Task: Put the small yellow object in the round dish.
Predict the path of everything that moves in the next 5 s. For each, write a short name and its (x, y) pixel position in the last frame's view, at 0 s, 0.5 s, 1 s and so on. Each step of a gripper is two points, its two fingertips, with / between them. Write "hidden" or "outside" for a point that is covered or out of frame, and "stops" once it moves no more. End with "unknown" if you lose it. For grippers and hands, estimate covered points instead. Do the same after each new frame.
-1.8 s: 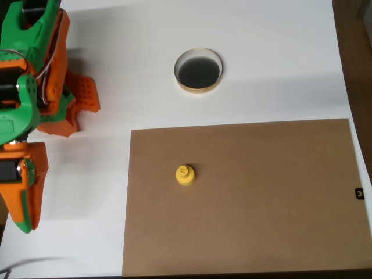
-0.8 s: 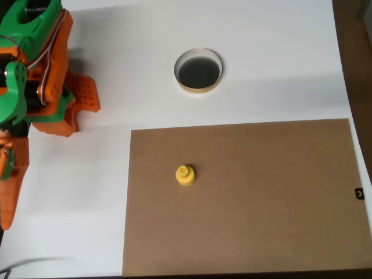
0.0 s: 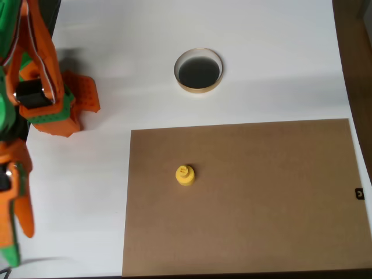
small yellow peg: (185, 175) (185, 175) (185, 175) (185, 175) (185, 175) (185, 175) (184, 175) (181, 174) (177, 165) (185, 134) (192, 102)
gripper: (30, 239)/(20, 262) (89, 226)/(100, 253) (137, 190)/(161, 207) (162, 158)/(193, 168) (170, 157)/(201, 165) (173, 165)/(201, 174) (174, 170)/(194, 177) (175, 170)/(186, 174) (171, 167)/(182, 170) (179, 166)/(191, 168) (182, 113)/(194, 111)

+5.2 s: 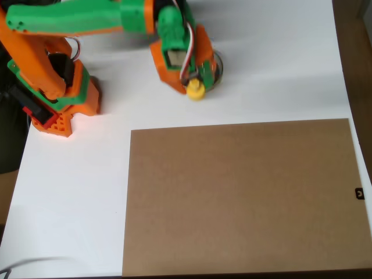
small yellow peg: (195, 90) (194, 77) (192, 64) (192, 61) (193, 64) (193, 67) stops
gripper: (185, 92)/(197, 89) (192, 61)/(203, 57) (182, 68)/(192, 64) (185, 60)/(195, 56) (183, 65)/(198, 59) (177, 78)/(203, 66) (168, 115)/(201, 103) (161, 164)/(197, 164) (155, 203)/(186, 222) (110, 224)/(122, 251) (77, 226)/(76, 250)

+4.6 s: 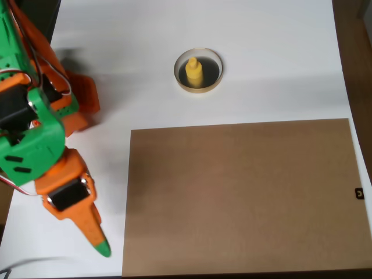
gripper: (101, 226)/(109, 254) (77, 224)/(74, 243) (67, 214)/(65, 219) (75, 212)/(74, 213) (66, 219)/(66, 219) (51, 229)/(49, 232) (48, 230)/(43, 235) (47, 229)/(47, 230) stops

